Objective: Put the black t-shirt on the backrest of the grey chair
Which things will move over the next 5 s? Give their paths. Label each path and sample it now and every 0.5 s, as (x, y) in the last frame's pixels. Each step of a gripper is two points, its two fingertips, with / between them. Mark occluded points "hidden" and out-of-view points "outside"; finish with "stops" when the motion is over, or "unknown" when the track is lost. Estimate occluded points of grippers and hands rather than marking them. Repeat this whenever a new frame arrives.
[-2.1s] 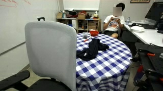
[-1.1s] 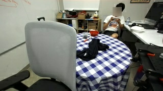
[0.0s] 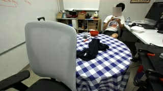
gripper: outside outside (122, 11)/(110, 16) (103, 15)/(89, 19) (96, 20)/(82, 22) (95, 21)/(82, 23) (98, 23)/(86, 25) (97, 30)/(88, 30) (92, 39)/(83, 39) (91, 41)/(83, 41) (87, 44)/(80, 44)

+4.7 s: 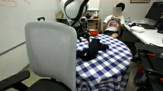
black t-shirt: (91, 50) (91, 50) (91, 50) (91, 50) (91, 50) (90, 49) (88, 48) (83, 44) (73, 35) (61, 25) (52, 19)
gripper: (89, 42)/(82, 42) (87, 44)/(80, 44) (87, 46)/(81, 46) (91, 51)/(85, 52) (91, 55)/(86, 55) (87, 54)/(86, 54) (81, 47)/(81, 47) (74, 35)/(74, 35) (67, 17)/(66, 17) outside outside

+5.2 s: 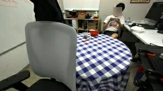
black t-shirt: (49, 16) (38, 12) (36, 23) (42, 31) (45, 35) (46, 36) (47, 37) (50, 39) stops
gripper: outside outside (33, 4)/(32, 4) (41, 20)/(36, 22) (45, 17)/(31, 26) (47, 7)/(29, 18) (44, 4)/(25, 13) (30, 10)/(2, 19) outside/(13, 7) outside/(35, 2) outside/(53, 3)

